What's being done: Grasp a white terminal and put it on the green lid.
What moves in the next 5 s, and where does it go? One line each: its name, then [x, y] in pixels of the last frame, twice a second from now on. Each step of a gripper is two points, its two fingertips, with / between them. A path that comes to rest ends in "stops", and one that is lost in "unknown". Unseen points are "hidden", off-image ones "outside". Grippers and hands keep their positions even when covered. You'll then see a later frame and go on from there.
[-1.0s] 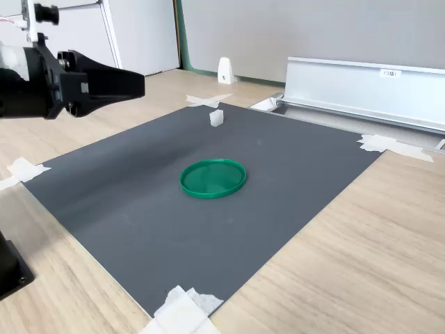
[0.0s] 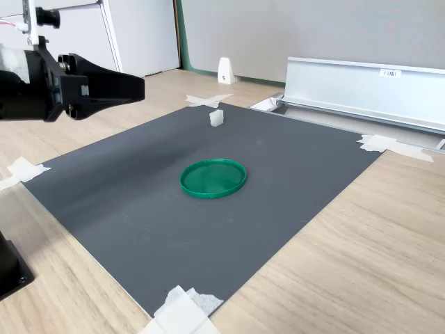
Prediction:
white terminal block: [216, 118] [216, 118] [216, 118] [216, 118] [216, 118] [216, 118] [216, 118] [216, 118] [206, 105] [194, 100] [203, 136]
gripper: [136, 87]/[136, 87] [136, 86]/[136, 86] [145, 82]/[145, 82] [153, 90]/[153, 90] [185, 56]/[209, 60] [180, 75]/[220, 76] [193, 108]/[229, 113] [204, 118]/[223, 121] [208, 104]/[213, 104] [177, 90]/[184, 90] [197, 136]/[204, 137]

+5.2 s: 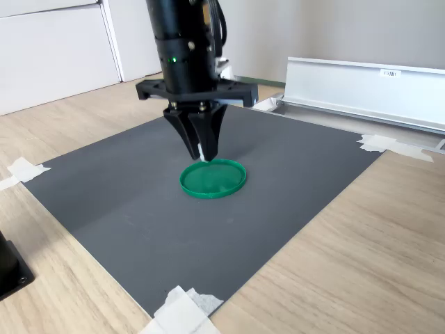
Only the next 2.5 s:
white terminal block: [206, 151] [200, 159] [194, 167] [189, 174] stops
gripper: [202, 152]/[209, 153] [187, 156]/[217, 162] [190, 99]/[211, 99] outside [147, 33]/[147, 33] [133, 72]/[133, 72]

